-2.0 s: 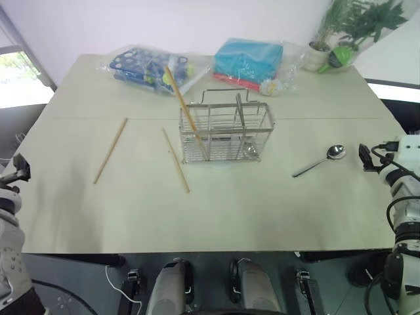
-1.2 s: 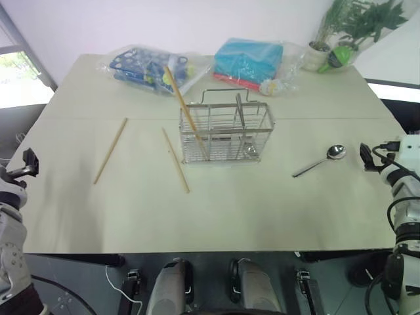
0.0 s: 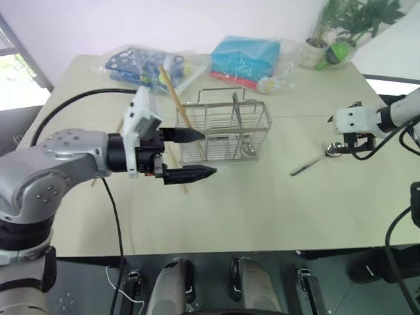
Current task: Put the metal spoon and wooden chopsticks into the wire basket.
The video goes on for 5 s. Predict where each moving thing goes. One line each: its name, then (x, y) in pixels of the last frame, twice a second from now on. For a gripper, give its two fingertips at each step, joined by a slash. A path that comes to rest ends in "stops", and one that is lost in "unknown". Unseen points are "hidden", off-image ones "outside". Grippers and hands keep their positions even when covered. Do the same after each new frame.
metal spoon: (321, 161) (321, 161) (321, 161) (321, 161) (312, 157) (301, 108) (290, 55) (275, 84) (259, 112) (253, 124) (253, 124)
left gripper: (205, 136)/(217, 171) (212, 145)/(223, 179) (219, 148)/(228, 184) (220, 149)/(230, 186) (215, 138)/(226, 174) (207, 122)/(219, 156) (190, 107)/(204, 137) (152, 91)/(173, 111) (115, 75)/(142, 85) (109, 98)/(119, 100) (121, 131)/(131, 133)
right gripper: (328, 121)/(332, 151) (320, 130)/(331, 159) (314, 135)/(325, 165) (314, 148)/(322, 166) (309, 155)/(311, 159) (299, 107)/(299, 110) (293, 45)/(294, 52) (288, 53)/(289, 69) (283, 61)/(285, 86) (268, 110)/(272, 136) (262, 127)/(264, 154)

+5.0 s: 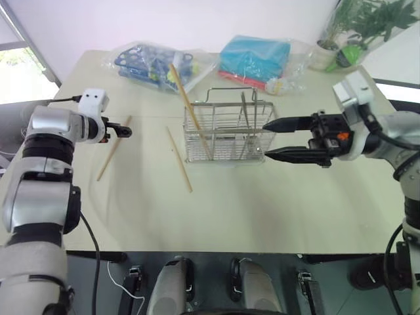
wooden chopstick: (114, 149) (114, 149) (114, 141) (159, 41) (196, 50) (218, 91) (216, 110) (217, 110) (220, 110) stops
left gripper: (121, 131)/(131, 133) (116, 141)/(129, 140) (114, 138)/(117, 138) outside (196, 35)/(200, 36) (205, 62)/(223, 66) (159, 39)/(182, 42) (107, 24)/(122, 25) (152, 114)/(165, 112) (166, 138)/(177, 136) (171, 143)/(180, 142)
right gripper: (262, 127)/(264, 154) (265, 125)/(266, 150) (268, 123)/(267, 148) (276, 124)/(274, 148) (295, 115)/(291, 136) (295, 116)/(291, 137) (291, 118)/(287, 139) (286, 121)/(281, 142) (282, 120)/(278, 142) (279, 122)/(275, 144) (276, 126)/(272, 148)

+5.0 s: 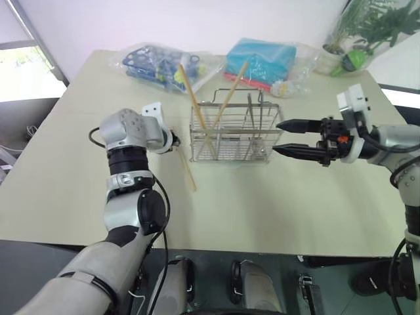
wooden chopstick: (221, 110) (221, 110) (221, 110) (221, 110) (221, 110) (219, 110) (216, 110) (216, 110) (215, 111) (214, 113) (213, 114)
wooden chopstick: (184, 158) (184, 158) (184, 158) (184, 158) (184, 158) (167, 155) (147, 151) (157, 45) (189, 52) (200, 79) (206, 96)
left gripper: (171, 143)/(180, 142) (173, 140)/(179, 139) (172, 136)/(178, 135) (169, 133)/(176, 131) (174, 136)/(186, 135) (160, 134)/(169, 132) (142, 131)/(146, 130) outside outside outside (172, 0)/(209, 0)
right gripper: (276, 126)/(272, 148) (277, 120)/(273, 142) (278, 114)/(274, 135) (280, 106)/(276, 128) (279, 110)/(275, 131) (284, 113)/(280, 135) (292, 117)/(288, 139) (301, 119)/(296, 141) (308, 118)/(302, 139) (311, 117)/(304, 138) (312, 116)/(304, 137)

